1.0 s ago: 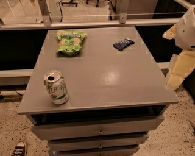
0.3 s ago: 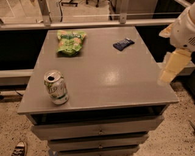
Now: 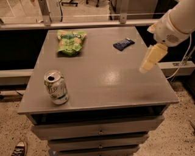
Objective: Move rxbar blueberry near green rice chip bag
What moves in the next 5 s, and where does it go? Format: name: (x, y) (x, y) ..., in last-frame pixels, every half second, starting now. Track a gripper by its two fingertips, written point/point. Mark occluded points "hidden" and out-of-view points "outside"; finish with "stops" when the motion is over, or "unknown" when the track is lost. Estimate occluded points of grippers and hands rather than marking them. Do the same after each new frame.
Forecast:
dark blue rxbar blueberry: (124, 44) (124, 44) (124, 44) (124, 44) (124, 44) (123, 44) (123, 44) (122, 44) (122, 44) (118, 40) (116, 39)
robot gripper with yellow fingers: (142, 71)/(147, 30) (126, 59)/(136, 27) (116, 54)/(129, 30) (112, 52)/(123, 34) (110, 50)/(120, 37) (111, 49)/(118, 39) (113, 46)/(116, 42) (114, 45)/(116, 43) (114, 45)/(115, 43) (110, 42)/(112, 40) (109, 41)/(111, 39)

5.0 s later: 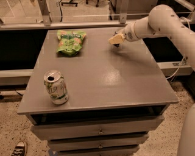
dark blue rxbar blueberry: (116, 39) (106, 39) (91, 38) (89, 41) (89, 44) (90, 46) (90, 48) (89, 51) (88, 53) (87, 55) (87, 55)
robot gripper with yellow fingers: (109, 41)/(111, 39) (98, 41)/(100, 39) (83, 40)/(85, 38) (81, 44)/(83, 41) (81, 47)/(83, 44) (83, 48)/(84, 45) (82, 50)/(85, 45) (81, 52)/(86, 44) (80, 53)/(86, 43) (86, 53)/(98, 36) (98, 47)/(112, 29)

